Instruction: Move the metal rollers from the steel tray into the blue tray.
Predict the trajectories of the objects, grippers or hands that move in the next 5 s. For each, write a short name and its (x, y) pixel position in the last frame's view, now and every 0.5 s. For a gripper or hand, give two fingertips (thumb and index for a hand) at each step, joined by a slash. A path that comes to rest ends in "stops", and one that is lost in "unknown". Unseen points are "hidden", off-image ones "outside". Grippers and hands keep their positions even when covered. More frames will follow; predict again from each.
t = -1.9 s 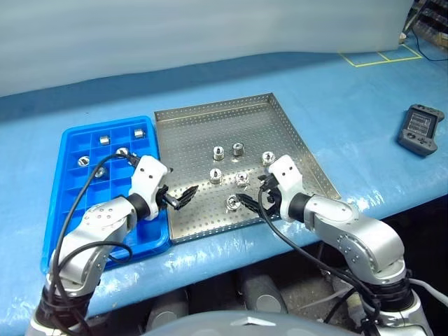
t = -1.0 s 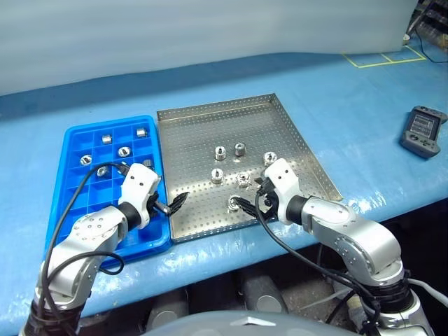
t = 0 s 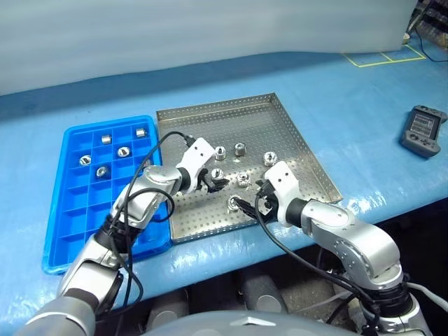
metal roller: (217, 176) (212, 176) (177, 153) (109, 163) hidden hidden (71, 204) (67, 207) (66, 208) (69, 206) (80, 198)
metal roller: (234, 203) (231, 203) (231, 202) (240, 202) (242, 202) (240, 202) (231, 202) (226, 202) (225, 203) (203, 160) (135, 164)
metal roller: (244, 179) (240, 179) (239, 179) hidden hidden hidden (237, 178) (233, 178) (232, 178) (235, 178) (242, 179)
metal roller: (220, 153) (216, 153) (215, 153) (226, 153) (228, 153) (226, 153) (214, 153) (209, 153) (208, 153) (210, 153) (219, 153)
metal roller: (240, 149) (236, 149) (235, 148) (246, 150) (248, 150) (245, 150) (234, 149) (228, 148) (227, 148) (229, 148) (239, 149)
metal roller: (270, 159) (266, 158) (265, 158) (276, 160) (278, 161) (276, 160) (264, 157) (258, 156) (257, 155) (259, 156) (268, 158)
left gripper: (212, 160)/(230, 181) (210, 168)/(223, 178) (172, 147)/(191, 151) (102, 158)/(121, 159) (76, 179)/(100, 177) (93, 167)/(133, 166) (189, 171)/(211, 193) (218, 183)/(230, 212) (223, 194)/(231, 212) (199, 155)/(213, 164) (126, 161)/(145, 164)
right gripper: (233, 199)/(256, 182) (233, 199)/(256, 182) (225, 201)/(246, 182) (217, 200)/(237, 180) (216, 201)/(237, 181) (221, 201)/(243, 181) (247, 200)/(271, 184) (250, 200)/(274, 184) (246, 200)/(271, 185) (230, 200)/(252, 181) (214, 203)/(235, 180)

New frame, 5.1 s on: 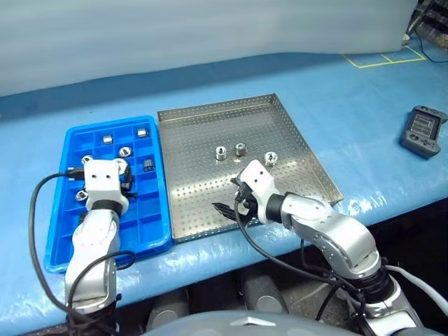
metal roller: (82, 196) (89, 191) (89, 192) (83, 197) (64, 213) (59, 217) (65, 212) (75, 204) (91, 192) (93, 190) (94, 188)
metal roller: (119, 167) hidden hidden hidden (85, 231) (83, 233) (87, 229) (96, 221) (109, 211) (111, 209) (113, 207)
metal roller: (244, 179) hidden hidden (244, 179) (229, 177) (223, 174) (200, 158) (146, 153) hidden hidden hidden
metal roller: (221, 153) (227, 153) (228, 153) (226, 153) hidden (199, 154) hidden (216, 153) (229, 153) stops
metal roller: (241, 149) (247, 150) (247, 150) (241, 149) (225, 148) (220, 148) (226, 148) (235, 149) (249, 150) stops
metal roller: (270, 159) (277, 161) (277, 161) (272, 159) (254, 155) (250, 154) (256, 155) (265, 157) (279, 161) stops
left gripper: (110, 165)/(129, 167) (99, 196)/(118, 197) (123, 174)/(152, 179) (174, 153)/(204, 166) (223, 157)/(243, 175) (220, 165)/(237, 178) (195, 153)/(211, 159) (129, 157)/(149, 157) (89, 197)/(108, 195) (78, 221)/(97, 219) (67, 221)/(108, 213)
right gripper: (211, 204)/(232, 180) (206, 207)/(224, 182) (214, 203)/(233, 181) (228, 198)/(250, 179) (239, 197)/(263, 179) (235, 196)/(259, 178) (223, 198)/(245, 178) (209, 199)/(229, 176) (192, 203)/(207, 176) (187, 205)/(201, 177) (188, 207)/(202, 178)

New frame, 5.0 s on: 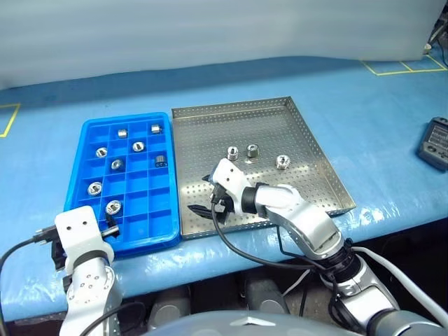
metal roller: (94, 188) (90, 192) (81, 198) (81, 198) (81, 198) (81, 198) (80, 199) (79, 200) (79, 200) (76, 202) (85, 196)
metal roller: (113, 207) (109, 211) (102, 216) (102, 216) (102, 216) (102, 216) (102, 217) (101, 218) (101, 218) (97, 220) (106, 214)
metal roller: hidden (81, 239) (73, 247) (73, 247) (73, 247) (73, 247) (72, 248) (71, 249) (71, 249) (68, 253) hidden
metal roller: (232, 153) (228, 153) (221, 153) (222, 148) (230, 120) hidden hidden (265, 186) (266, 186) (261, 180) (223, 176)
metal roller: (253, 150) (249, 150) hidden hidden hidden hidden hidden (239, 149) (239, 149) (236, 148) (245, 150)
metal roller: (283, 162) (279, 161) (271, 159) (271, 159) (271, 159) (271, 159) (270, 159) (270, 159) (270, 159) (266, 158) (275, 160)
left gripper: (67, 221)/(108, 213) (120, 178)/(160, 176) (154, 170)/(190, 178) (173, 177)/(206, 187) (176, 180)/(208, 190) (179, 181)/(210, 192) (181, 182)/(213, 192) (184, 181)/(215, 192) (185, 183)/(216, 193) (178, 186)/(209, 197) (154, 192)/(187, 198)
right gripper: (188, 207)/(202, 178) (198, 175)/(221, 155) (212, 153)/(234, 142) (205, 154)/(225, 143) (205, 157)/(226, 145) (211, 158)/(232, 147) (235, 159)/(255, 148) (254, 167)/(276, 158) (251, 184)/(274, 176) (253, 183)/(270, 174) (216, 180)/(230, 170)
human hand: outside outside (350, 176)/(342, 168) (233, 133)/(225, 126) (240, 135)/(237, 122) (302, 201)/(286, 177) (375, 259)/(366, 246) (430, 304)/(428, 299) (418, 299)/(412, 294) (406, 288)/(400, 283) (409, 295)/(402, 290)

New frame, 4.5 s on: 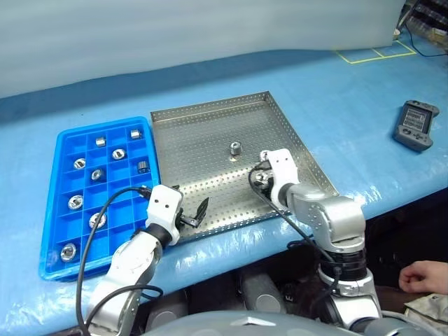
metal roller: (76, 202) (85, 196) (94, 189) (102, 183) (104, 182) (106, 180) (108, 180) (114, 176) (109, 180) (85, 195) (83, 197)
metal roller: (97, 220) (106, 214) (114, 208) (120, 204) (122, 202) (124, 201) (125, 200) (130, 197) (126, 200) (106, 214) (104, 216)
metal roller: (68, 253) hidden hidden hidden hidden hidden hidden (103, 219) (97, 225) (78, 242) (77, 244)
metal roller: (261, 180) (223, 176) (185, 171) (154, 169) (149, 162) (139, 148) (150, 160) (152, 176) (153, 176) hidden hidden
metal roller: (236, 148) (245, 150) (254, 151) (261, 152) (263, 153) (266, 153) (267, 153) (272, 155) (267, 153) hidden (242, 150)
metal roller: (266, 158) (275, 160) (285, 163) (292, 165) (294, 166) (298, 167) (298, 167) (302, 169) (298, 167) (276, 160) (273, 159)
left gripper: (178, 186)/(209, 197) (154, 192)/(187, 198) (129, 199)/(166, 199) (110, 203)/(148, 200) (110, 204)/(149, 200) (113, 202)/(151, 197) (109, 209)/(148, 204) (104, 215)/(143, 209) (126, 191)/(162, 192) (153, 177)/(187, 183) (155, 179)/(188, 185)
right gripper: (253, 183)/(270, 174) (216, 180)/(230, 170) (179, 178)/(191, 165) (149, 177)/(159, 162) (143, 170)/(154, 155) (132, 158)/(146, 141) (145, 168)/(156, 153) (146, 174)/(157, 160) (160, 141)/(178, 126) (225, 132)/(249, 129) (228, 144)/(253, 141)
human hand: (406, 288)/(400, 283) (409, 295)/(402, 290) (412, 303)/(403, 298) (414, 309)/(404, 304) (416, 308)/(405, 302) (417, 308)/(406, 302) (419, 307)/(407, 301) (430, 309)/(421, 302) (419, 307)/(407, 302) (416, 288)/(402, 283) (261, 133)/(248, 121)

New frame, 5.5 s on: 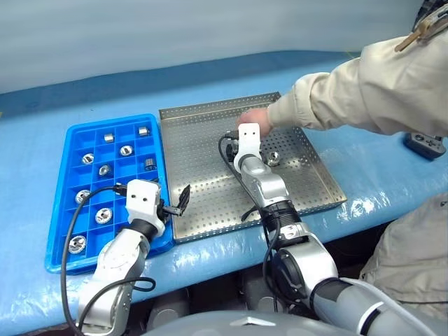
metal roller: (83, 197) (83, 197) (83, 197) (83, 197) (80, 200) (80, 200) (81, 198) (95, 189) (100, 185) (99, 186) (91, 192)
metal roller: (104, 216) (104, 216) (103, 216) (103, 216) (101, 218) (101, 218) (102, 217) (114, 208) (118, 205) (118, 206) hidden
metal roller: (77, 244) (77, 244) (77, 245) (77, 245) (75, 247) (75, 247) (76, 246) hidden hidden (90, 232) (84, 238)
metal roller: hidden hidden hidden (129, 190) (127, 191) (127, 191) hidden (144, 183) (145, 182) (144, 183) (137, 187)
metal roller: (241, 149) (286, 182) hidden (281, 192) (277, 192) (278, 192) (242, 168) (181, 156) (166, 185) (166, 195) hidden
metal roller: (273, 159) (273, 159) (273, 159) (272, 158) (269, 158) (269, 158) (271, 158) (284, 163) (289, 164) (287, 164) (279, 161)
left gripper: (158, 178)/(190, 184) (158, 178)/(190, 184) (159, 179)/(192, 185) (162, 180)/(195, 186) (165, 179)/(196, 186) (165, 179)/(197, 186) (152, 183)/(184, 187) (108, 197)/(146, 194) (104, 202)/(143, 200) (120, 189)/(157, 192) (147, 178)/(180, 184)
right gripper: (229, 144)/(253, 141) (228, 145)/(252, 141) (232, 142)/(255, 137) (257, 149)/(275, 142) (267, 172)/(288, 168) (263, 189)/(283, 183) (233, 169)/(246, 158) (172, 160)/(184, 147) (157, 190)/(167, 176) (169, 173)/(185, 155) (206, 154)/(227, 143)
human hand: (251, 138)/(238, 127) (286, 193)/(277, 174) (324, 205)/(315, 191) outside outside outside outside outside outside outside outside

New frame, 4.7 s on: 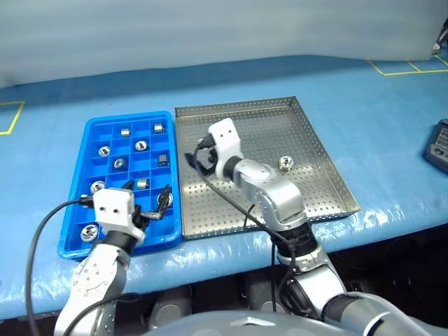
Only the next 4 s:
metal roller: (97, 188) (86, 195) (78, 201) (78, 200) (90, 192) (100, 185) (98, 186) (93, 190) (87, 194)
metal roller: hidden hidden (100, 219) (100, 218) (110, 212) (119, 205) hidden hidden hidden
metal roller: (89, 233) (80, 242) (73, 249) (74, 248) hidden (94, 228) (90, 232) (85, 236) hidden
metal roller: (143, 184) (133, 189) (126, 192) (127, 192) (139, 186) (146, 182) (144, 183) (140, 185) (135, 188)
metal roller: (286, 163) (274, 160) (261, 157) (239, 153) (166, 156) (145, 203) (141, 220) (139, 230) (135, 235)
left gripper: (134, 181)/(169, 186) (155, 176)/(187, 183) (170, 173)/(201, 181) (161, 174)/(192, 181) (112, 193)/(151, 192) (94, 219)/(136, 216) (110, 205)/(149, 207) (132, 181)/(167, 190) (139, 160)/(172, 171)
right gripper: (185, 154)/(205, 140) (221, 154)/(242, 145) (247, 154)/(268, 149) (232, 154)/(246, 147) (157, 163)/(173, 148) (137, 213)/(151, 194) (159, 200)/(177, 181) (190, 171)/(211, 153) (214, 165)/(237, 147)

